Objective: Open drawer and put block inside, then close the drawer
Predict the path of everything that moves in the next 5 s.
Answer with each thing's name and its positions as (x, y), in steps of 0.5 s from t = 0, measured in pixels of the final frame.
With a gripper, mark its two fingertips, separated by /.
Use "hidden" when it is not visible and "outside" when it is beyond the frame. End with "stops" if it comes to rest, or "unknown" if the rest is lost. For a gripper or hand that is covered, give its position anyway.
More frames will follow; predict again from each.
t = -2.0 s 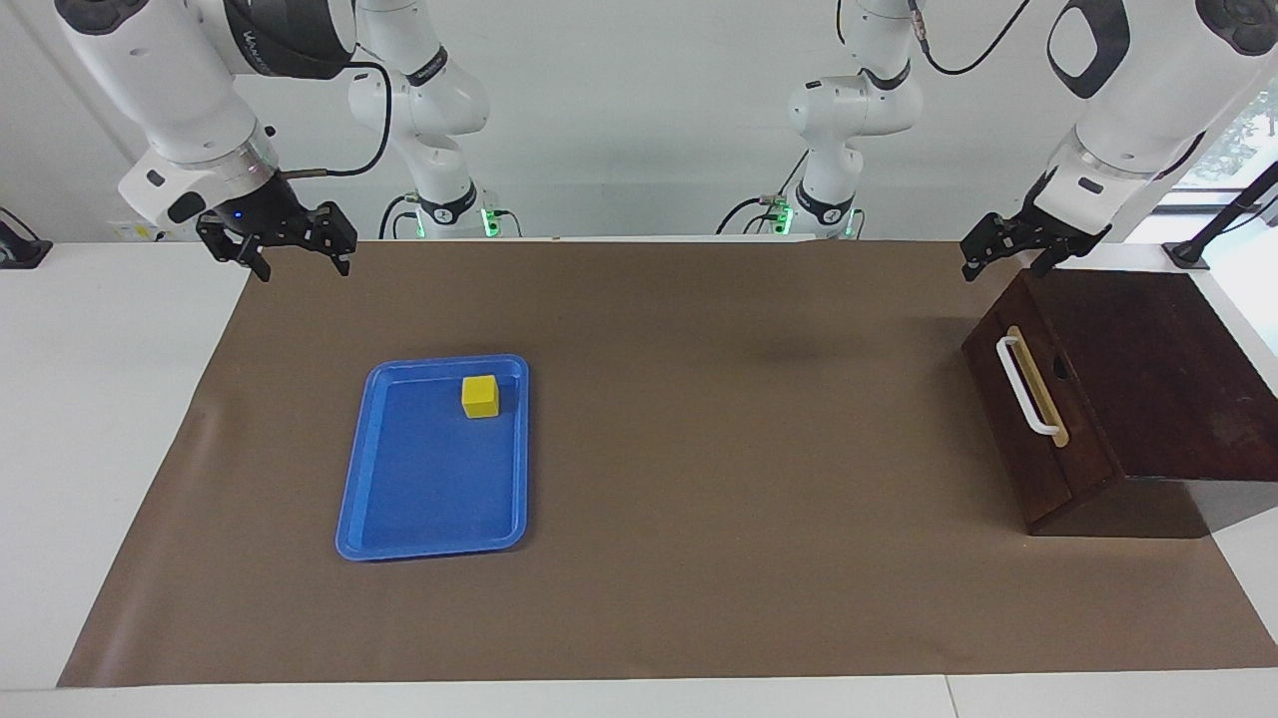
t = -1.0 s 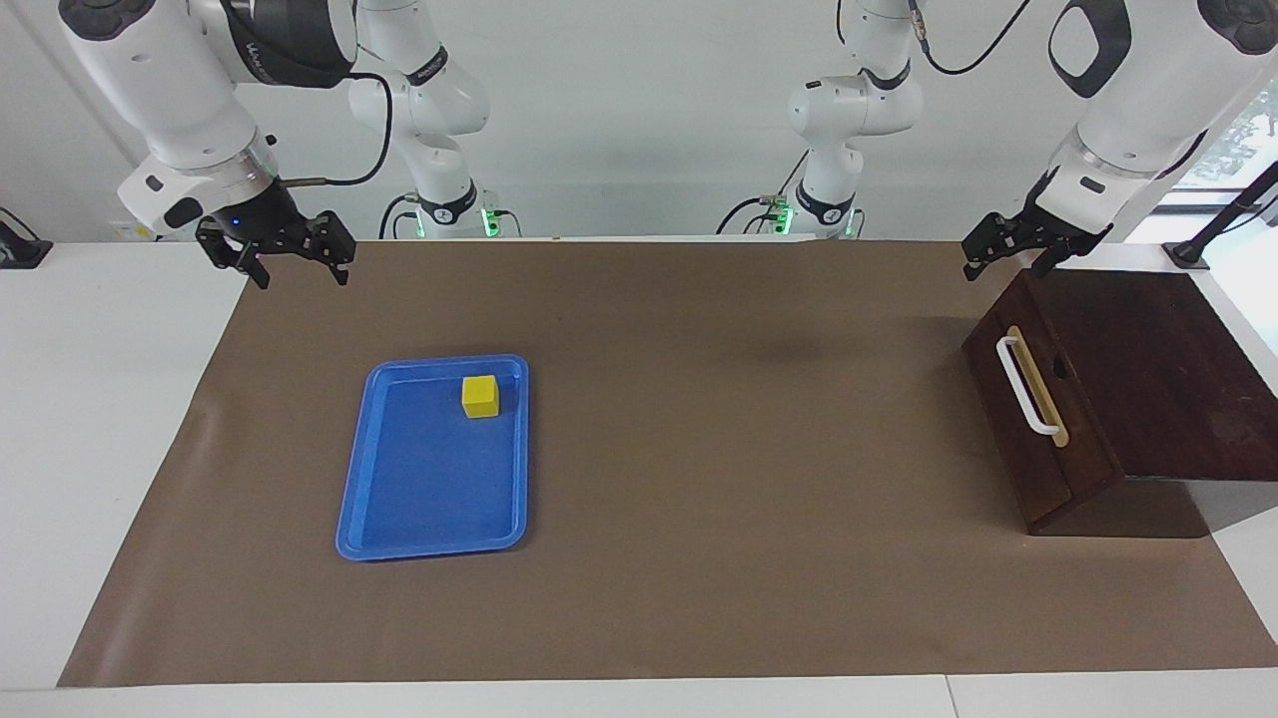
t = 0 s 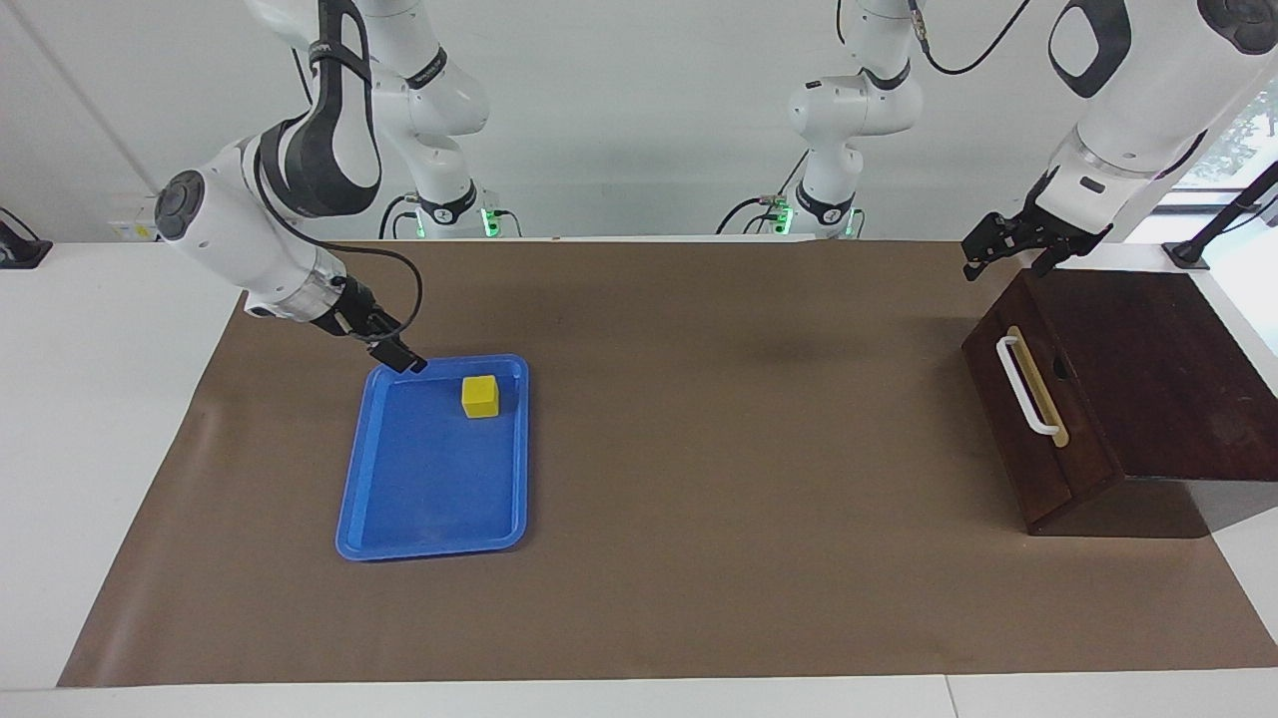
yellow block: (479, 397) (479, 397) (479, 397) (479, 397) (479, 397) (479, 397) (479, 398) (487, 401) (487, 406) (577, 368) (655, 358)
wooden drawer with white handle: (1094, 387) (1094, 387) (1094, 387) (1094, 387) (1094, 387) (1079, 387) (1041, 388) (1018, 389) stops
robot's left gripper: (974, 274)/(1038, 270) (973, 274)/(1037, 270) (970, 296)/(1037, 290) (966, 384)/(1037, 379) (976, 411)/(1044, 407) (931, 423)/(995, 412) (876, 421)/(937, 411) (876, 413)/(937, 400) (857, 398)/(905, 370) (823, 400)/(834, 352) (776, 385)/(761, 333)
robot's right gripper: (397, 331)/(422, 367) (437, 350)/(447, 392) (457, 361)/(461, 406) (465, 374)/(466, 420) (468, 375)/(470, 421) (468, 375)/(471, 421) (472, 381)/(475, 417) (482, 387)/(485, 413) (494, 384)/(498, 411) (569, 352)/(577, 379) (653, 340)/(656, 370)

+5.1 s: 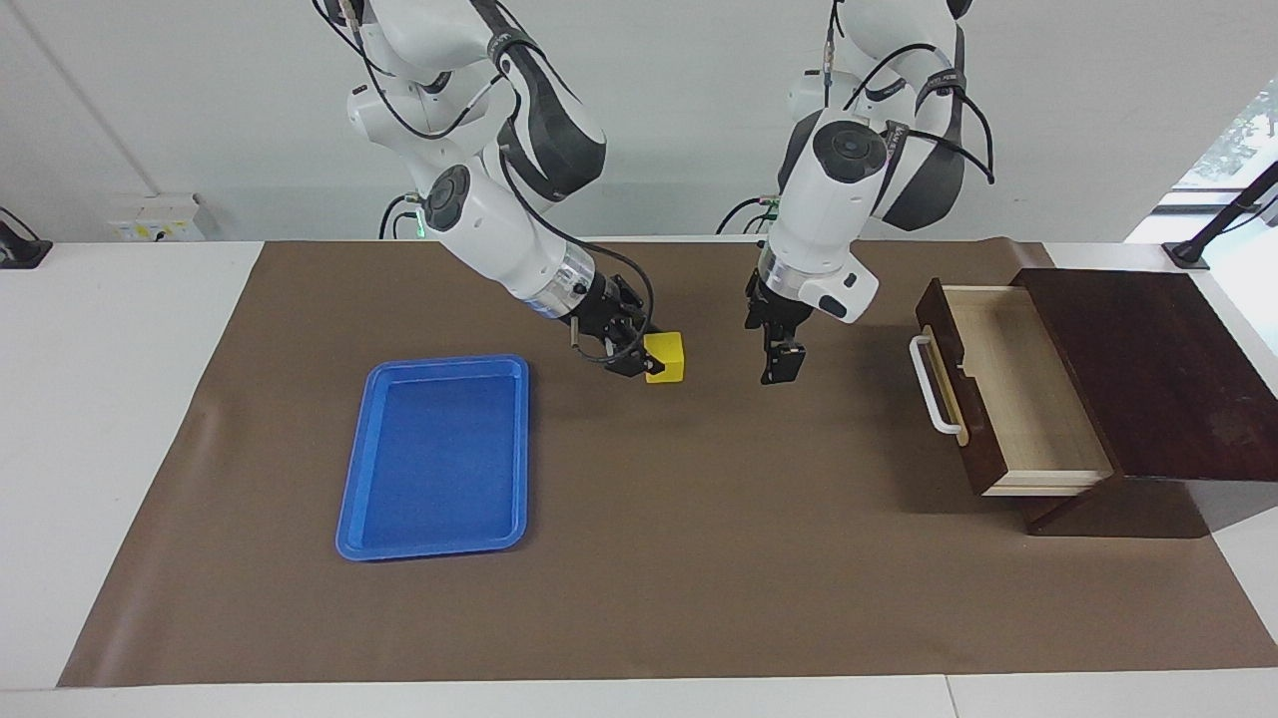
yellow block: (665, 357) (670, 355) (671, 355) (671, 355) (677, 354) (707, 349) (816, 333) (1014, 331) (1001, 331) (988, 346) (987, 355)
robot's left gripper: (770, 382)/(754, 331) (723, 366)/(707, 317) (694, 388)/(681, 337) (684, 379)/(677, 347) (684, 378)/(678, 348) (725, 373)/(718, 342) (937, 347)/(923, 315) (1033, 355)/(1018, 325) (1011, 358)/(997, 330) (1008, 371)/(993, 344) (1005, 375)/(988, 344)
robot's right gripper: (657, 340)/(659, 369) (664, 336)/(666, 366) (664, 336)/(666, 366) (664, 336)/(666, 366) (664, 336)/(666, 366) (657, 323)/(660, 376) (597, 333)/(599, 387) (451, 331)/(482, 368) (330, 320)/(387, 330) (265, 289)/(338, 286) (257, 273)/(330, 270)

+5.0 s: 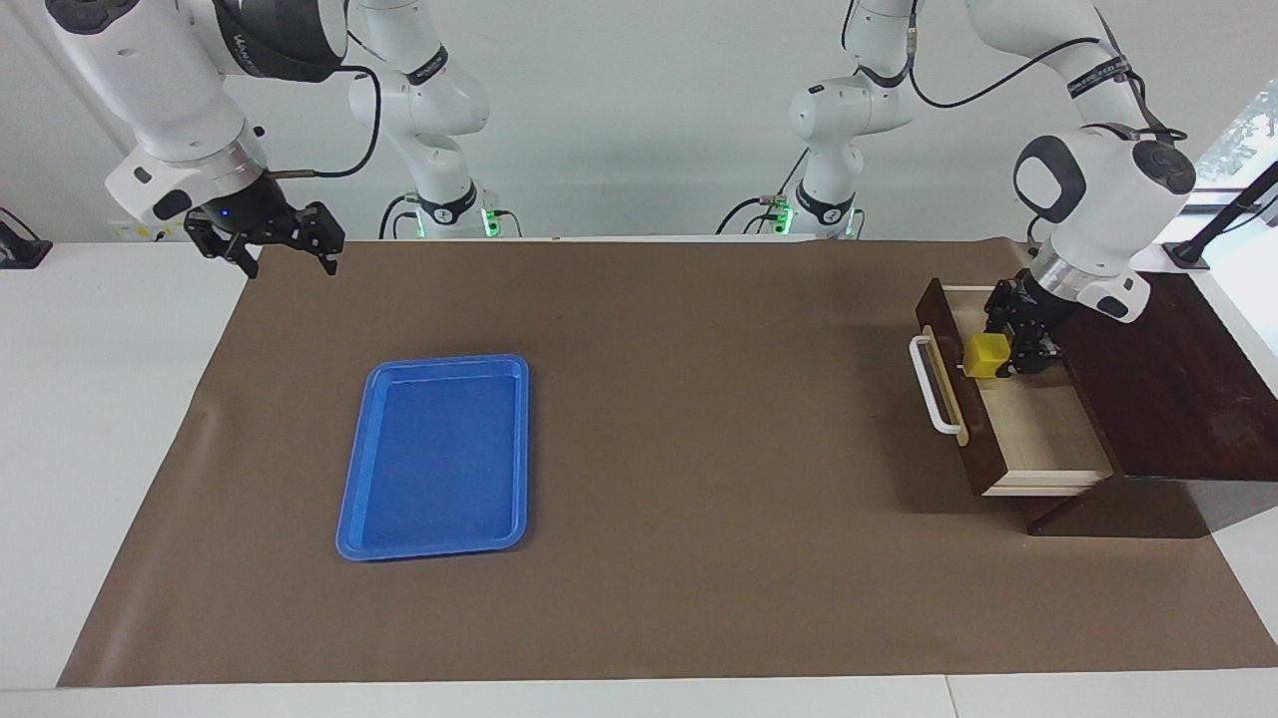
yellow block: (986, 355) (988, 355) (989, 355) (1000, 355) (1020, 353) hidden hidden hidden hidden hidden hidden
wooden drawer with white handle: (1018, 389) (1018, 389) (1019, 389) (1026, 387) (1049, 387) (1090, 387) stops
robot's left gripper: (1005, 375)/(988, 344) (1014, 367)/(989, 319) (942, 383)/(930, 332) (963, 396)/(949, 345) (1018, 396)/(999, 345) (1050, 392)/(1029, 342) (1054, 391)/(1033, 341) (1013, 379)/(1007, 328) (967, 331)/(994, 289) (941, 310)/(997, 292) (939, 307)/(1000, 298)

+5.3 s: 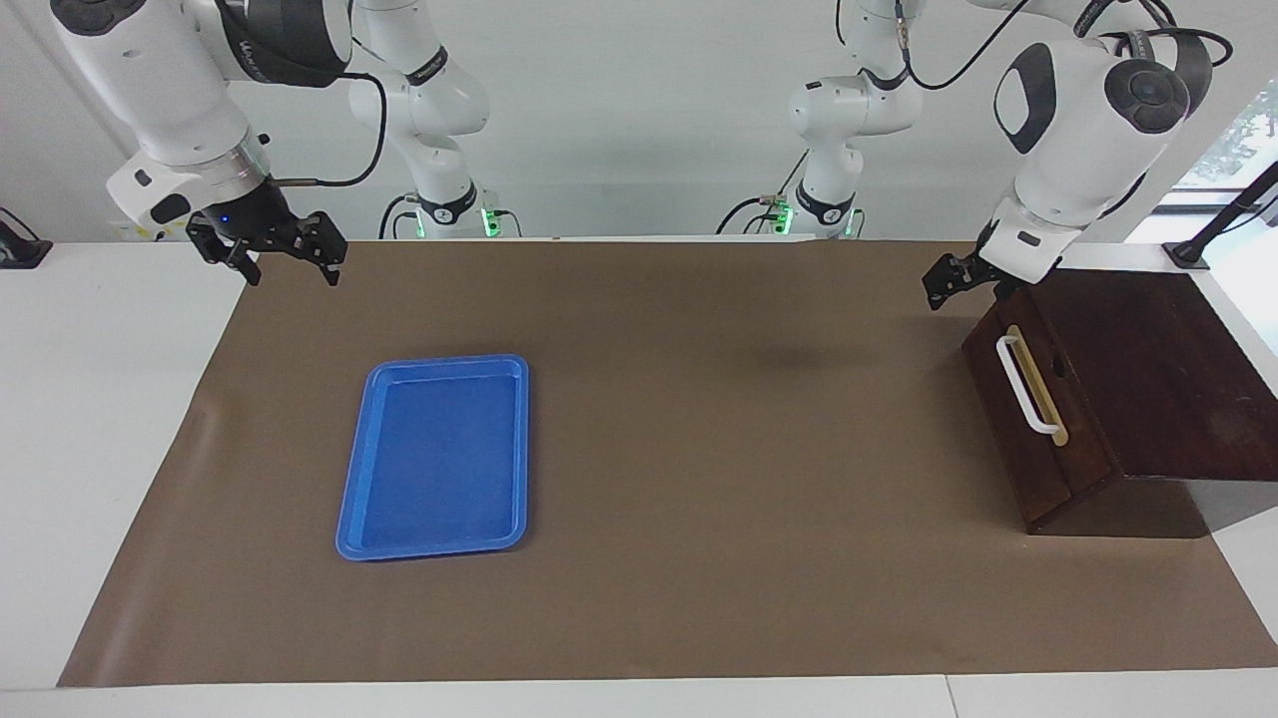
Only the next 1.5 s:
robot's left gripper: (937, 304)/(999, 296) (945, 287)/(1009, 281) stops

